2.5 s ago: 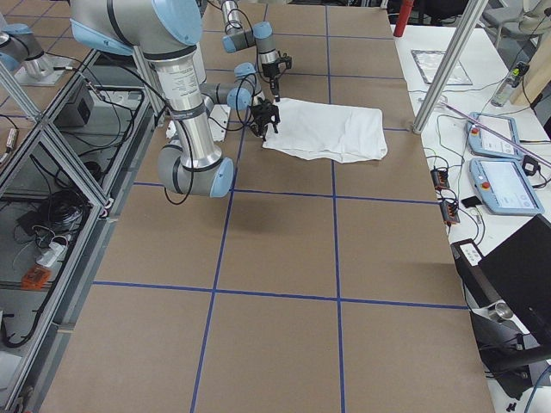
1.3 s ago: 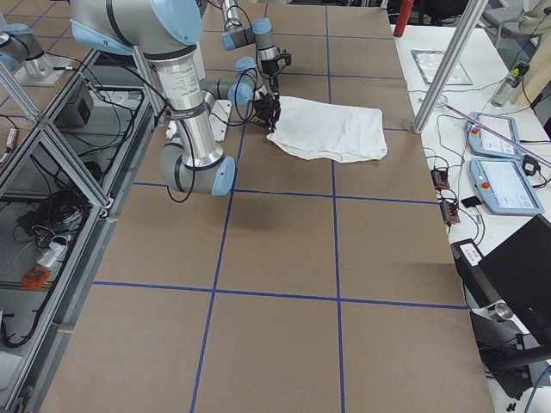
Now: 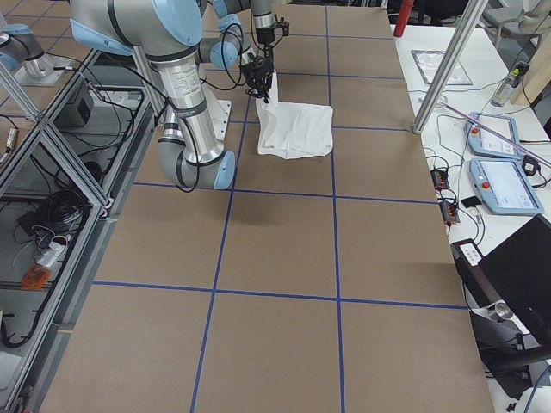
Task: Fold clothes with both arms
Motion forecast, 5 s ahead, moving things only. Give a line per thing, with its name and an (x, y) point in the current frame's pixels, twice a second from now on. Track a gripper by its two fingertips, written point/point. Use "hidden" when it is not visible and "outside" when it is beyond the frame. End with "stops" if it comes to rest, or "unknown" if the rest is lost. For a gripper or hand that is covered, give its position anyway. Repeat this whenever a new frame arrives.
white cloth: (292, 126) (296, 127) (301, 128) (304, 129) stops
robot's left gripper: (271, 73)/(271, 73) (298, 75)/(298, 76) (316, 85)/(316, 85) (326, 98)/(326, 98) (329, 101)/(329, 102) (331, 89)/(331, 94) (332, 72)/(328, 80) (332, 70)/(328, 78) (331, 70)/(328, 78) (327, 76)/(326, 84) (320, 92)/(319, 101)
robot's right gripper: (268, 102)/(267, 103) (290, 106)/(290, 107) (306, 113)/(305, 114) (318, 123)/(317, 124) (322, 128)/(321, 129) (328, 117)/(320, 128) (313, 115)/(306, 128) (317, 126)/(312, 137) (347, 138)/(343, 148) (363, 130)/(361, 141) (360, 124)/(360, 138)

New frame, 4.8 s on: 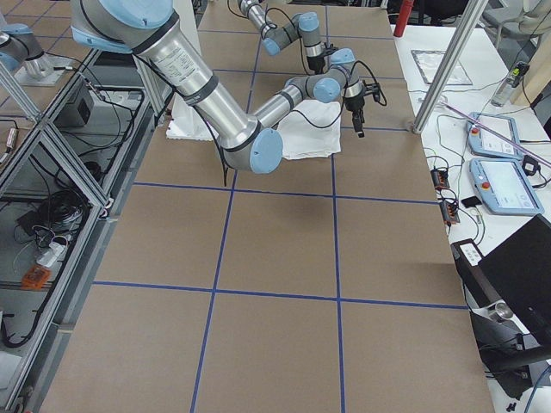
robot's left gripper: (323, 86)/(322, 95) (319, 99)/(318, 110) (328, 103)/(328, 115) (348, 97)/(350, 109) (349, 87)/(350, 98) (337, 48)/(334, 60) (335, 16)/(330, 27) (327, 7)/(324, 19) outside/(319, 1) outside outside
robot's right gripper: (362, 124)/(362, 137) (358, 126)/(358, 139) (357, 128)/(357, 142) (356, 130)/(356, 144) (354, 131)/(354, 145) (353, 142)/(354, 158) (356, 178)/(361, 199) (339, 231)/(346, 256) (304, 265)/(306, 294) (282, 261)/(284, 291) (269, 273)/(269, 304)

